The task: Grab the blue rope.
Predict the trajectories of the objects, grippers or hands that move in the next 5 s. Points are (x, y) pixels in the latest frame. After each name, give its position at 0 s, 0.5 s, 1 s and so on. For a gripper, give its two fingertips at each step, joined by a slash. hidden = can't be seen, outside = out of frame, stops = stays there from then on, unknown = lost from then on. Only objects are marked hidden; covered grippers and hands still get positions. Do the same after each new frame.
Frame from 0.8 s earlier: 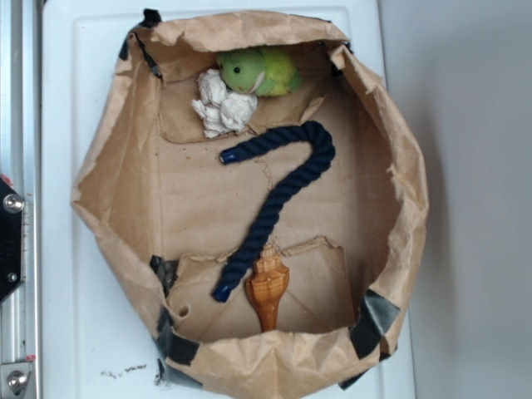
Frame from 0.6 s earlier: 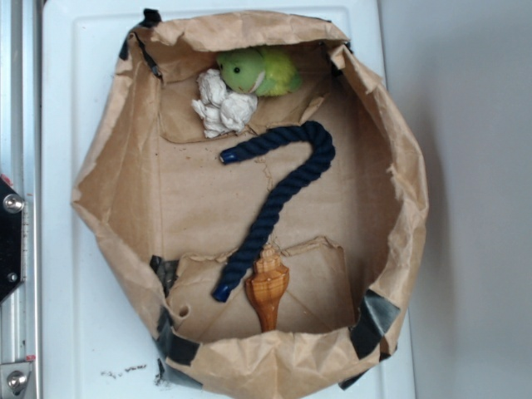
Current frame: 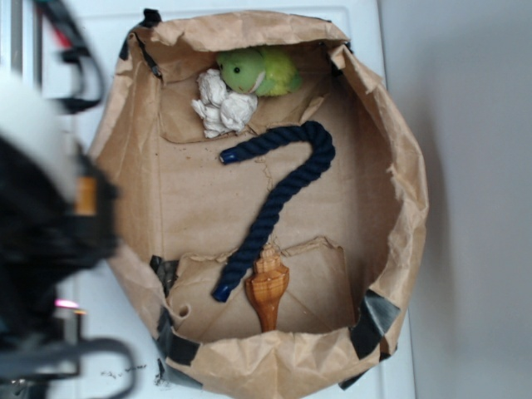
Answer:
black robot gripper: (83, 179)/(83, 245) (191, 147)/(201, 221) (168, 135)/(185, 204) (146, 123)/(169, 186) (216, 118)/(238, 183) (264, 116)/(283, 181) (281, 129)/(296, 191) (293, 144)/(304, 206) (291, 153)/(296, 212) (289, 163)/(291, 212) (280, 180)/(282, 199)

